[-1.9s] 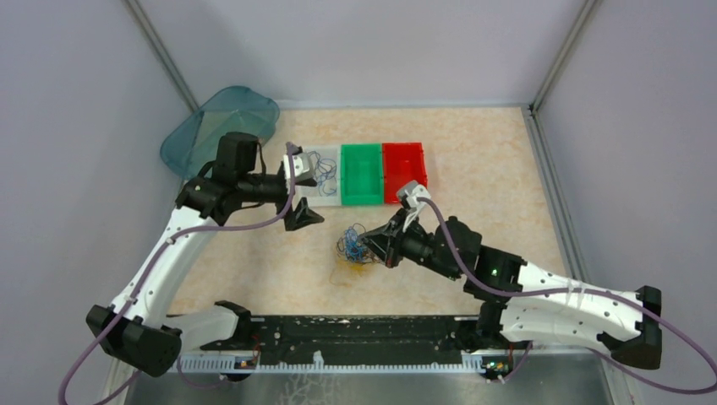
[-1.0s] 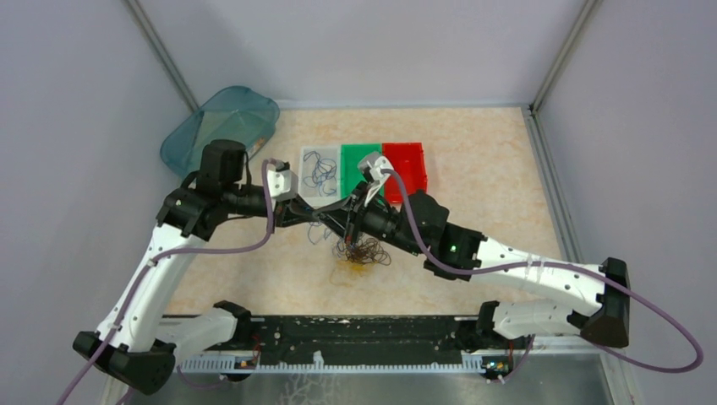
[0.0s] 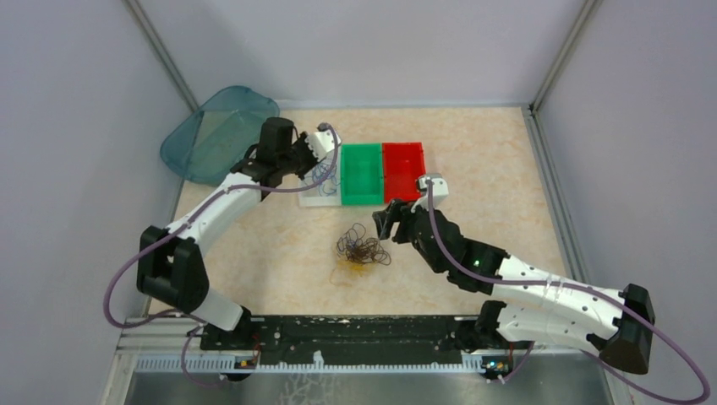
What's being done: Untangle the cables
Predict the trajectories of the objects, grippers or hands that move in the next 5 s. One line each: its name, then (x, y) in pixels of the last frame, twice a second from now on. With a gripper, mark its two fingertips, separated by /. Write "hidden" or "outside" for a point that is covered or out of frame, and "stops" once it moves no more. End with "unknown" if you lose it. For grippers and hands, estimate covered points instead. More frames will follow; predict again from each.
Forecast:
robot's left gripper: (318, 158)/(318, 158) (314, 149)/(314, 149) (310, 150)/(310, 150) (316, 147)/(329, 167) (321, 146)/(336, 171) (337, 215)/(341, 237) (351, 225)/(354, 237) (353, 226)/(353, 233) (354, 237)/(354, 237) (355, 221)/(355, 221) (354, 221)/(354, 221)
robot's right gripper: (375, 213)/(398, 210) (379, 215)/(402, 213) (376, 216)/(399, 214) (376, 215)/(399, 214) (377, 219)/(399, 218) (372, 231)/(393, 229) (377, 232)/(397, 231) (379, 231)/(398, 230) (380, 231)/(397, 230) (371, 230)/(393, 226) (359, 225)/(382, 214)

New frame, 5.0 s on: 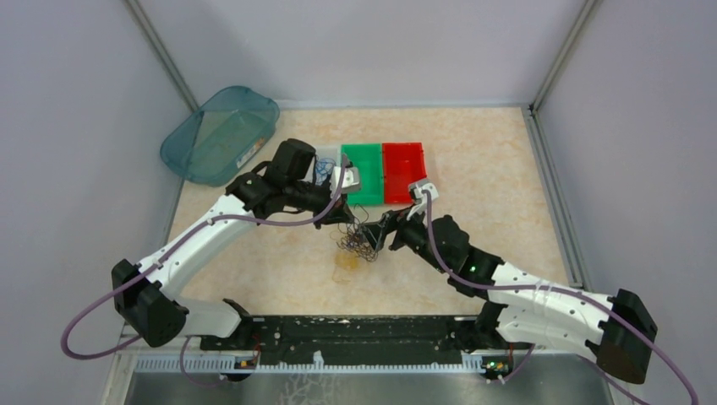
dark blue cable: (356, 238) (359, 235) (362, 234) (358, 242) (341, 257) (343, 259) (343, 257) (344, 268) (345, 271) stops
brown cable bundle: (358, 238) (362, 234) (369, 228) (364, 236) (342, 257) (343, 262) (343, 259) (345, 269) (345, 272) stops
yellow cable bundle: (347, 261) (350, 255) (359, 251) (377, 258) (353, 290) (350, 294) stops
thin yellow cable strand: (348, 257) (351, 253) (360, 247) (365, 243) (343, 261) (344, 265) (344, 262) (345, 272) (345, 275) (345, 275) hidden
robot's left gripper: (354, 221)/(354, 221) (356, 228)/(356, 228) (355, 237)/(355, 237) (349, 232)/(349, 232) (342, 234)/(342, 234) (344, 236)/(344, 236) (346, 233)/(346, 233) (345, 233)/(345, 235) (326, 261)/(321, 283) (339, 271)/(330, 292) (345, 279)/(341, 286)
robot's right gripper: (359, 224)/(382, 214) (353, 229)/(376, 218) (357, 221)/(379, 215) (384, 235)/(395, 233) (383, 241)/(404, 235) (348, 242)/(365, 227) (341, 244)/(358, 228) (354, 231)/(354, 230) (366, 233)/(369, 231) (373, 236)/(376, 234) (379, 235)/(383, 234)

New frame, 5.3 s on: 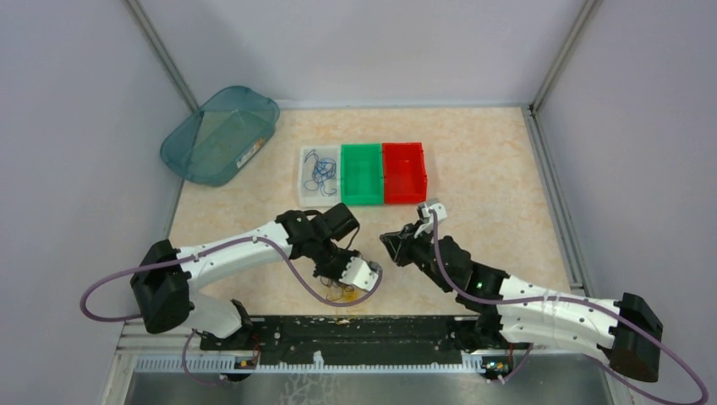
dark blue cable: (346, 274) (355, 266) (364, 258) (369, 253) (365, 253) (360, 256) (356, 256) (371, 248) (365, 241) (371, 242) (375, 234)
brown cable bundle: (345, 276) (355, 268) (365, 260) (369, 255) (366, 256) (359, 260) (352, 260) (371, 251) (365, 244) (371, 245) (374, 238)
yellow cable bundle: (348, 295) (354, 294) (359, 292) (366, 287) (373, 278) (376, 279) (361, 285) (385, 278) (379, 267) (388, 269) (388, 259)
thin yellow cable strand: hidden hidden hidden (369, 258) (366, 258) (361, 262) (352, 267) (372, 256) (367, 248) (374, 247) (379, 246)
robot's left gripper: (343, 280)/(343, 280) (361, 250)/(361, 250) (368, 241)/(368, 241) (374, 241)/(374, 241) (377, 252)/(377, 252) (377, 245)/(377, 245) (380, 236)/(380, 236) (376, 233)/(376, 233) (380, 220)/(380, 220) (380, 225)/(380, 225) (385, 227)/(385, 227)
robot's right gripper: (381, 235)/(384, 234) (375, 239)/(394, 230) (375, 246)/(393, 228) (369, 238)/(389, 221) (374, 221)/(395, 208) (363, 232)/(384, 215) (350, 240)/(370, 223) (387, 229)/(406, 216) (376, 234)/(397, 217) (370, 219)/(395, 205) (366, 214)/(393, 204)

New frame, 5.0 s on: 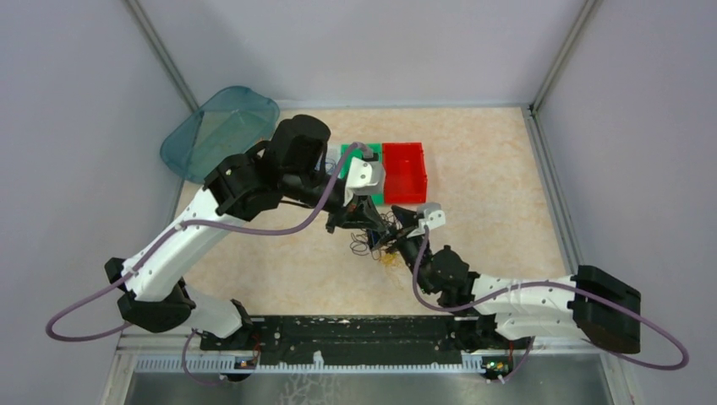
dark blue cable: (375, 234) (374, 204) (372, 174) (371, 144) (340, 100) (348, 164) (359, 183) (360, 171) (339, 106) (308, 74) (298, 90)
brown cable bundle: (374, 237) (381, 229) (388, 221) (395, 213) (376, 194) (354, 225) (358, 240) (363, 238) (376, 245) (382, 252) (376, 254)
yellow cable bundle: (388, 258) (392, 261) (396, 264) (400, 266) (397, 275) (395, 278) (394, 281) (394, 284) (390, 275) (390, 273) (384, 273)
thin yellow cable strand: (380, 246) (385, 231) (389, 215) (394, 200) (371, 185) (352, 221) (354, 234) (359, 234) (364, 201) (357, 183) (335, 181)
robot's left gripper: (385, 229)/(385, 229) (385, 215)/(385, 215) (370, 174)/(370, 174) (357, 85)/(357, 85) (315, 15)/(315, 15) (349, 122)/(349, 122) (355, 139)/(355, 139) (350, 128)/(350, 128) (334, 51)/(334, 51) outside outside
robot's right gripper: (365, 215)/(392, 205) (369, 223)/(389, 217) (387, 237)/(391, 236) (393, 243)/(394, 243) (392, 247)/(400, 246) (367, 225)/(390, 211) (352, 217)/(363, 209) (360, 212)/(361, 211) (382, 229)/(382, 229) (392, 246)/(392, 246) (396, 253)/(397, 253)

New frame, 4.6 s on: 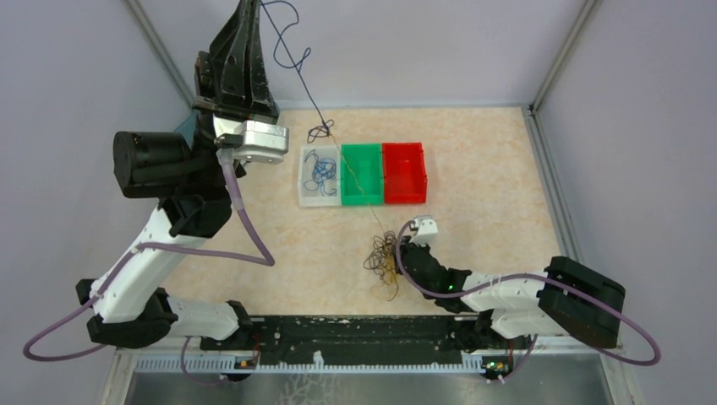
dark blue cable: (299, 70) (298, 97) (311, 123) (333, 140) (329, 141) (326, 145) (322, 148) (319, 155) (322, 175) (327, 184) (328, 189)
thin yellow cable strand: (354, 180) (328, 182) (317, 198) (319, 220) (311, 221) (312, 222) (311, 221) (310, 221) (314, 230) stops
robot's left gripper: outside outside (322, 87)/(322, 87) (327, 99)/(327, 99) (324, 98)/(324, 98) (322, 101)/(322, 101) (319, 104)/(319, 104) (311, 108)/(311, 108) (311, 129)/(311, 129) (318, 151)/(318, 151) (320, 152)/(320, 152)
robot's right gripper: (394, 247)/(395, 247) (396, 253)/(397, 253) (349, 224)/(375, 214) (349, 235)/(374, 217) (315, 220)/(331, 201) (309, 204)/(320, 192) (319, 184)/(320, 183) (336, 207)/(348, 193) (379, 213)/(390, 194) (357, 199)/(362, 182) (335, 214)/(334, 208)

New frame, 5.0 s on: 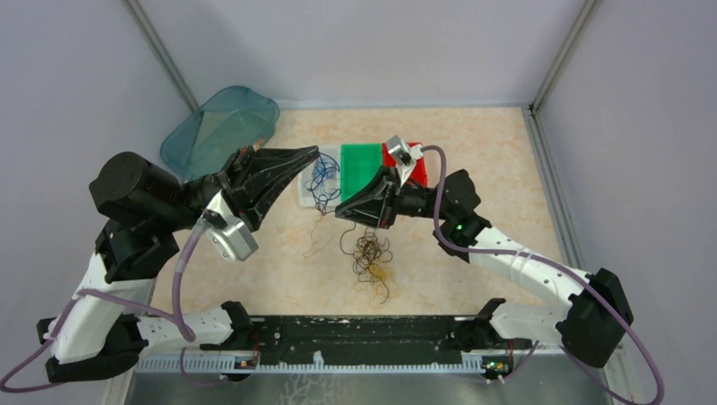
dark blue cable: (328, 189) (339, 181) (326, 167) (314, 164) (311, 160) (310, 160) (304, 159) (284, 143) (264, 127) (266, 124) (304, 154)
thin yellow cable strand: (315, 234) (334, 228) (338, 215) (325, 218) (318, 224) (317, 224) (315, 224) (327, 228) (339, 232) (359, 247) (366, 260)
robot's left gripper: (320, 152)/(320, 152) (320, 144)/(320, 144) (295, 123)/(295, 123) (288, 115)/(288, 115) (289, 117)/(289, 117) (290, 115)/(290, 115) (291, 114)/(291, 114) (290, 112)/(290, 112) (263, 82)/(263, 82) (250, 79)/(250, 79) (309, 96)/(309, 96)
robot's right gripper: (335, 212)/(335, 209) (358, 197)/(358, 196) (362, 216)/(365, 211) (366, 221)/(380, 205) (328, 218)/(334, 201) (312, 215)/(312, 195) (294, 205)/(294, 198) (314, 205)/(314, 205) (347, 212)/(347, 212) (349, 214)/(358, 208) (371, 215)/(390, 207)

